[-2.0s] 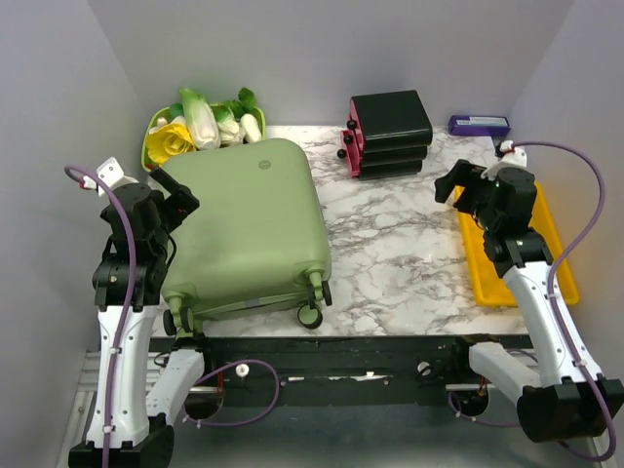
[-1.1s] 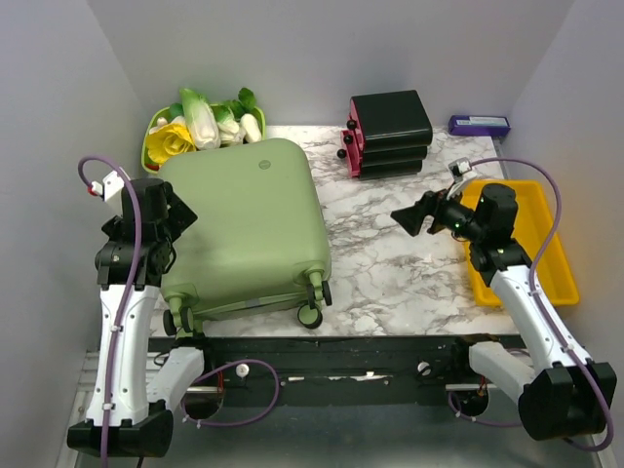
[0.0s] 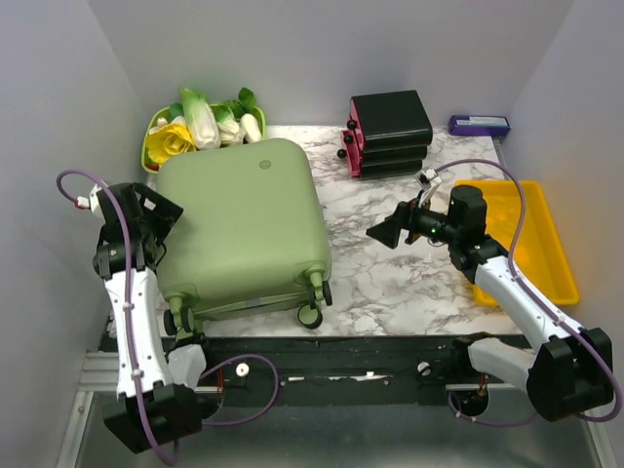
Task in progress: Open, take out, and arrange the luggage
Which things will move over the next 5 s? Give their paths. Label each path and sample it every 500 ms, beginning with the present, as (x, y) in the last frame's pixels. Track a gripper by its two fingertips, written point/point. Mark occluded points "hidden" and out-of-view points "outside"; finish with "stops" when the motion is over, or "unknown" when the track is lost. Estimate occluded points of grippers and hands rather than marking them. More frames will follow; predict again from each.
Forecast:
green hard-shell suitcase: (244, 231) (277, 224) (313, 216) (335, 208) stops
green basket of vegetables: (204, 137) (207, 139) (213, 142) (217, 149) stops
robot's left gripper: (157, 237)/(177, 209) (168, 240)/(191, 216) (244, 238)/(267, 221) (291, 253)/(317, 251) (269, 278)/(295, 278) (283, 284)/(307, 286) (300, 303)/(324, 312) (311, 287)/(332, 295) (316, 287)/(330, 293) (321, 290)/(328, 294) (324, 293)/(324, 293)
robot's right gripper: (368, 231)/(384, 221) (370, 229)/(386, 218) (379, 209)/(402, 201) (392, 217)/(418, 207) (365, 286)/(389, 267) (354, 306)/(376, 287) (362, 305)/(375, 294) stops

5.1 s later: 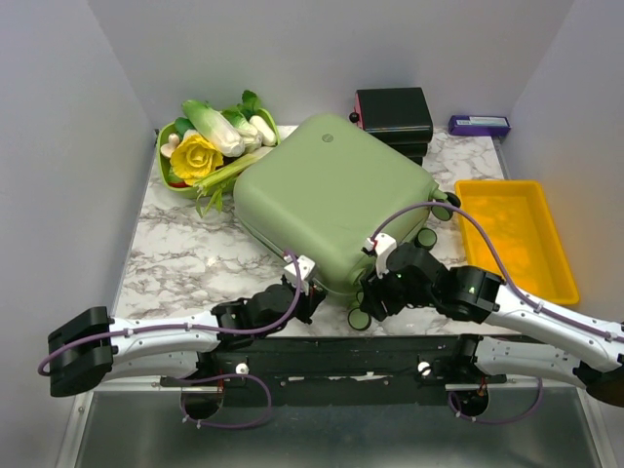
robot's left gripper: (325, 293)/(325, 293) (344, 307)/(344, 307) (355, 306)/(362, 311) (330, 297)/(352, 312) (330, 292)/(357, 300) (368, 305)/(403, 300) (356, 301)/(390, 288) (362, 293)/(388, 282) (365, 295)/(392, 288) (352, 292)/(379, 291) (356, 292)/(383, 288)
robot's right gripper: (361, 307)/(373, 295) (355, 311)/(367, 299) (355, 310)/(367, 299) (369, 304)/(389, 284) (385, 304)/(408, 293) (408, 294)/(437, 298) (410, 290)/(438, 295) (408, 292)/(436, 296) (390, 300)/(413, 295) (355, 318)/(368, 301) (347, 304)/(360, 288)

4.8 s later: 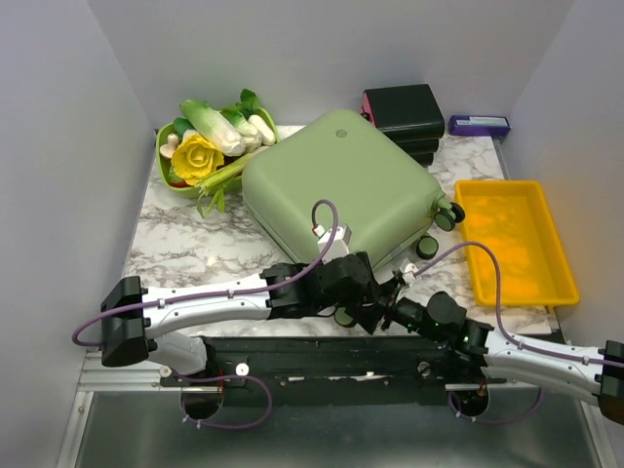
robot's left gripper: (353, 293)/(380, 290) (371, 288)/(399, 282) (379, 280)/(406, 271) (375, 278)/(402, 269) (373, 272)/(399, 263) (371, 265)/(398, 256) (370, 264)/(396, 255) (373, 262)/(400, 253) (375, 263)/(402, 253) (377, 262)/(403, 252) (381, 261)/(406, 252)
robot's right gripper: (345, 308)/(357, 292) (352, 299)/(366, 284) (368, 290)/(384, 283) (361, 288)/(376, 279) (371, 285)/(385, 275) (361, 295)/(378, 289) (361, 282)/(375, 275) (362, 278)/(375, 274) (363, 282)/(375, 279) (364, 279)/(375, 276) (365, 278)/(365, 278)

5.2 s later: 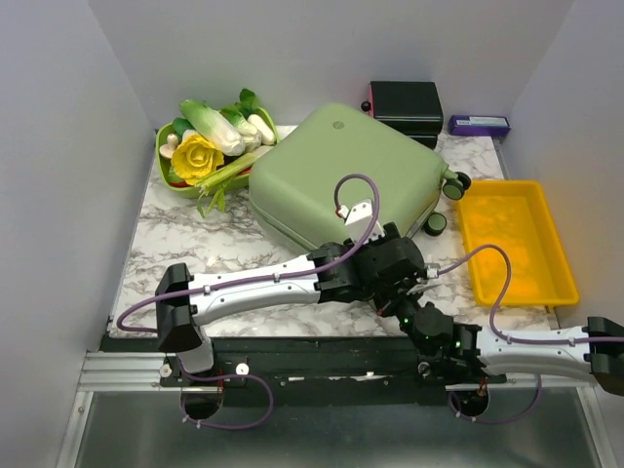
green hard-shell suitcase: (348, 195) (352, 199) (352, 199) (352, 199) (351, 198) (347, 196) (337, 202) (332, 207) stops
robot's left gripper: (384, 259)/(407, 251) (407, 227)/(422, 229) (426, 246)/(416, 290) (415, 257)/(398, 290) (413, 260)/(408, 274) (406, 255)/(403, 275) (376, 267)/(375, 289) (348, 282)/(348, 306) (318, 285)/(324, 307) (313, 291)/(313, 292) (311, 279)/(340, 289)
robot's right gripper: (369, 279)/(369, 279) (383, 279)/(383, 279) (382, 280)/(382, 280) (378, 282)/(378, 282) (381, 281)/(381, 281) (380, 281)/(380, 281) (397, 262)/(397, 262) (421, 245)/(421, 245) (425, 243)/(425, 243) (425, 237)/(425, 237) (422, 236)/(422, 236)

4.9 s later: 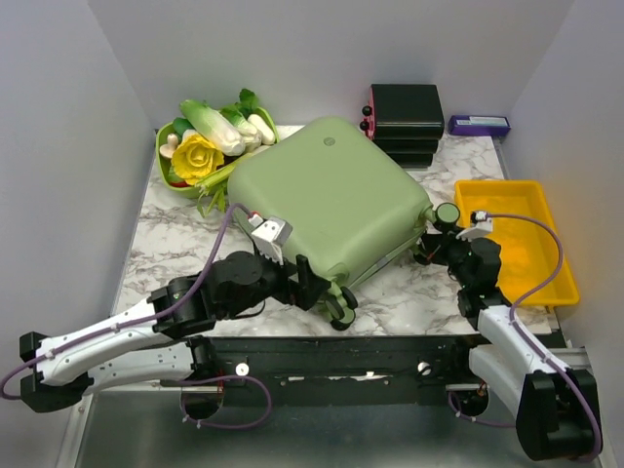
robot's left gripper: (302, 270)/(330, 283) (340, 310)/(379, 308) (308, 318)/(344, 307) (313, 303)/(347, 289) (328, 303)/(348, 295) (315, 304)/(335, 293) (283, 310)/(283, 310) (265, 316)/(292, 308) (230, 290)/(258, 270) (222, 272)/(249, 253) (227, 254)/(256, 240)
robot's right gripper: (422, 235)/(422, 235) (423, 239)/(423, 239) (421, 240)/(421, 240) (420, 240)/(420, 240) (421, 240)/(421, 240) (419, 240)/(419, 240) (421, 228)/(421, 228) (437, 215)/(470, 219) (409, 202)/(436, 183) (379, 170)/(400, 164) (388, 194)/(411, 184)

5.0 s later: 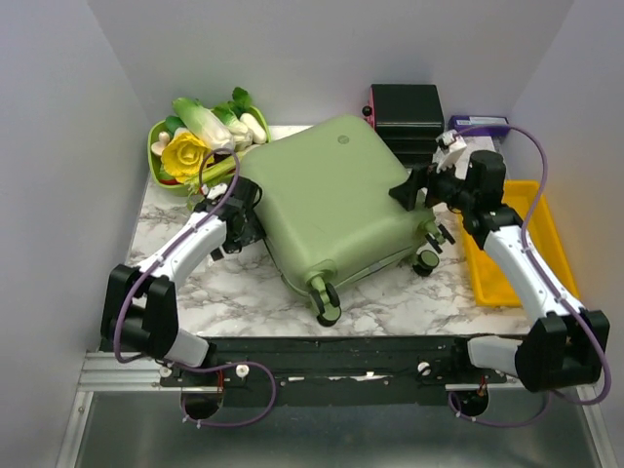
green hard-shell suitcase: (336, 210) (352, 208) (367, 206) (373, 205) (370, 206) (320, 203) (320, 203) (320, 203) (320, 203) (321, 202) (326, 200)
black and pink drawer box: (404, 126) (423, 128) (442, 131) (449, 132) stops
robot's left gripper: (227, 254)/(256, 240) (246, 210)/(275, 204) (238, 190)/(271, 180) (298, 260)/(329, 267) (277, 258)/(310, 262) (230, 245)/(265, 240) (305, 271)/(332, 287) (313, 287)/(345, 300) (324, 288)/(342, 294) (326, 288)/(344, 294) (349, 282)/(368, 286)
robot's right gripper: (388, 193)/(411, 183) (329, 273)/(344, 255) (380, 217)/(411, 210) (436, 201)/(463, 213) (419, 214)/(442, 217) (368, 254)/(387, 248) (387, 257)/(411, 256) (375, 289)/(395, 284) (348, 316)/(366, 304) (335, 296)/(353, 290) (354, 283)/(369, 283)

